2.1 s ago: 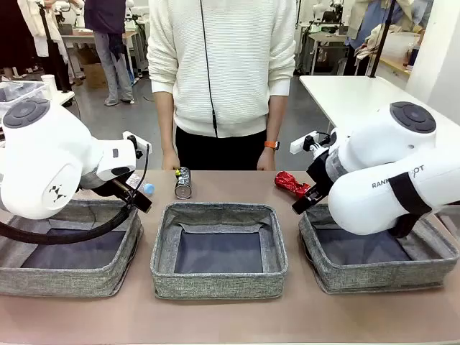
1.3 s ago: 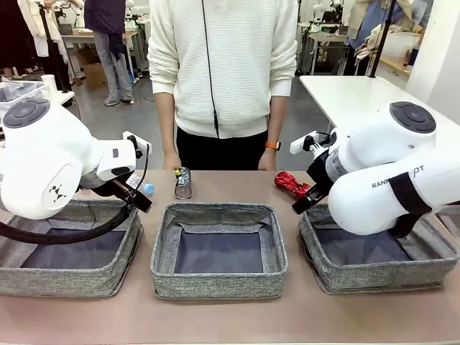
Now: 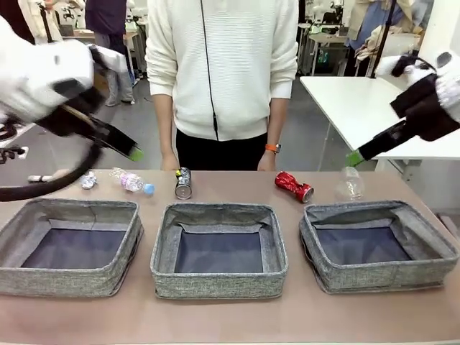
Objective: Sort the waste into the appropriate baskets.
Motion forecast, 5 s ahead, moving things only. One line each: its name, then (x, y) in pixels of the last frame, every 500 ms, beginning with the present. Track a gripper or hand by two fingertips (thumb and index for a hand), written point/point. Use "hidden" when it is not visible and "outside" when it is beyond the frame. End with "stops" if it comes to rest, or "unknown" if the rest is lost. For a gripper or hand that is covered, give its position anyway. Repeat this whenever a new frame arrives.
hand on the right: (259, 180)/(264, 189) (259, 179)/(265, 189) (259, 179)/(265, 188) (257, 169)/(262, 177) (256, 151)/(268, 162) (258, 140)/(283, 156) (259, 139)/(284, 156) (258, 139)/(283, 155) (256, 139)/(281, 156) stops
robot's left gripper: (137, 158)/(109, 142) outside outside outside outside stops
robot's right gripper: (373, 147)/(350, 159) (426, 173)/(432, 158) (438, 180)/outside (445, 188)/outside (446, 189)/outside (446, 188)/outside (425, 174)/(429, 156) (353, 149)/(339, 158) (339, 158)/(325, 170) (309, 164)/(293, 177) (301, 169)/(284, 182)

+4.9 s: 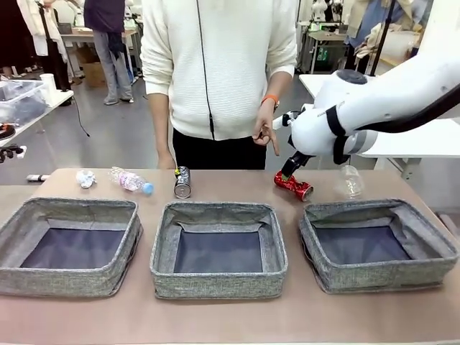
crushed red soda can: (294, 186) (294, 186) (293, 187) (292, 188) (293, 186) (303, 174) (351, 168) (359, 162) (363, 165) (362, 165) (350, 153)
hand on the left: (175, 177)/(169, 186) (175, 177)/(170, 187) (175, 178)/(170, 187) (175, 178)/(170, 187) (174, 177)/(168, 186) (174, 177)/(168, 186) (170, 179)/(163, 188) (160, 179)/(153, 188) (162, 180)/(155, 189) (166, 180)/(160, 189) (183, 179)/(177, 188)
hand on the right: (254, 138)/(277, 155) (254, 139)/(277, 156) (253, 139)/(277, 157) (253, 137)/(276, 156) (252, 137)/(275, 155) (252, 137)/(272, 155) (252, 171)/(260, 182) (247, 177)/(253, 186) (248, 178)/(254, 187) (250, 179)/(256, 188) (263, 180)/(269, 189)
robot's right gripper: (302, 165)/(285, 178) (297, 182)/(281, 194) (294, 185)/(283, 194) (293, 187)/(285, 193) (295, 186)/(288, 191) (304, 175)/(297, 179) (358, 167)/(347, 167) (358, 170)/(347, 169) (360, 172)/(348, 171) (360, 172)/(348, 171) (353, 165)/(340, 163)

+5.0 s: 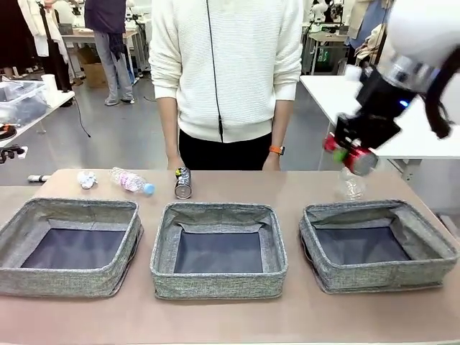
crushed red soda can: (350, 153) (299, 101) (257, 56) (253, 45) (249, 43) stops
hand on the right: (263, 180)/(269, 189) (268, 181)/(273, 190) (269, 182)/(274, 191) (259, 182)/(264, 191) (257, 182)/(262, 191) (258, 182)/(263, 191) (257, 182)/(263, 191) (243, 163)/(244, 170) (219, 147)/(223, 165) (212, 149)/(222, 169) (212, 150)/(225, 169)
robot's right gripper: (353, 165)/(340, 163) (266, 106)/(250, 103) (263, 64)/(243, 65) (259, 59)/(240, 59) (258, 58)/(239, 55) (255, 60)/(236, 58) stops

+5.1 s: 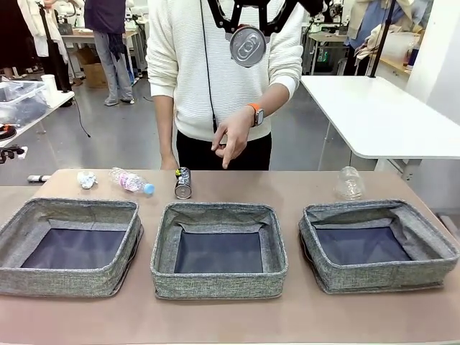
crushed red soda can: (247, 45) (212, 108) (232, 178) (234, 192) (227, 218) (218, 239) (212, 246) stops
hand on the left: (177, 178)/(170, 187) (177, 178)/(170, 187) (177, 178)/(170, 188) (177, 178)/(170, 188) (177, 178)/(170, 188) (176, 178)/(170, 188) (169, 179)/(162, 188) (160, 179)/(153, 188) (157, 180)/(150, 189) (157, 180)/(150, 189) (168, 179)/(161, 189)
hand on the right: (213, 149)/(225, 169) (211, 150)/(224, 170) (212, 150)/(224, 170) (212, 150)/(224, 170) (214, 150)/(225, 170) (215, 151)/(226, 170) (229, 164)/(237, 178) (243, 177)/(249, 187) (245, 180)/(250, 189) (236, 180)/(241, 189) (244, 180)/(248, 189)
robot's right gripper: (255, 60)/(236, 58) (217, 117)/(200, 114) (235, 184)/(220, 185) (235, 196)/(220, 198) (233, 219)/(215, 221) (240, 215)/(211, 218) (246, 210)/(207, 213) (253, 178)/(221, 153) (333, 198)/(335, 153) (331, 183)/(346, 147) (345, 174)/(353, 136)

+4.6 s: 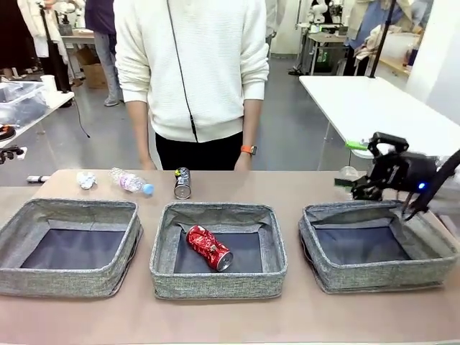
hand on the left: (157, 180)/(150, 189) (170, 179)/(164, 189) (176, 178)/(170, 187) (177, 171)/(172, 181) (175, 147)/(167, 158) (157, 138)/(133, 155) (158, 139)/(135, 157) (159, 140)/(137, 158) stops
hand on the right: (234, 180)/(239, 189) (246, 180)/(250, 189) (251, 180)/(256, 189) stops
robot's left gripper: outside outside outside outside outside outside (9, 148)/(8, 160) (75, 192)/(73, 171) (70, 199)/(72, 174) (60, 199)/(71, 169) (83, 177)/(102, 158)

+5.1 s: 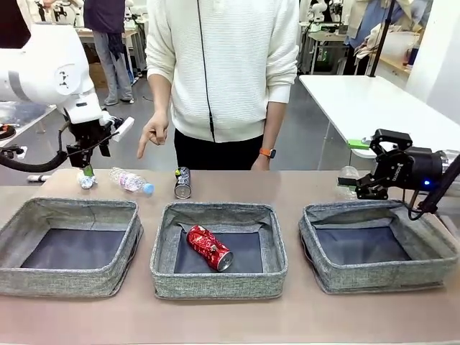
clear plastic bottle with blue cap: (132, 181) (132, 181) (132, 181) (132, 182) (132, 181) (131, 181) (125, 178) (105, 165) (100, 161) (103, 164) (114, 157)
hand on the left: (160, 141)/(139, 159) (161, 141)/(140, 159) (161, 142)/(141, 160) (162, 142)/(142, 160) (162, 141)/(143, 159) (162, 141)/(143, 159) (163, 145)/(145, 162) (166, 166)/(155, 178) (162, 179)/(155, 188) (157, 179)/(150, 189) (158, 180)/(150, 189)
hand on the right: (251, 181)/(255, 190) (251, 182)/(256, 191) (251, 181)/(255, 191) (251, 181)/(255, 190) (251, 181)/(255, 190) (250, 181)/(255, 190) (249, 181)/(253, 190) (243, 180)/(248, 190) (237, 179)/(242, 189) stops
robot's left gripper: (89, 176)/(107, 158) (92, 180)/(109, 163) (105, 180)/(121, 164) (113, 190)/(130, 174) (120, 193)/(130, 184) (121, 192)/(130, 183) (122, 188)/(126, 184) (102, 179)/(107, 176) (96, 171)/(98, 167) (102, 176)/(103, 171) (104, 178)/(105, 175)

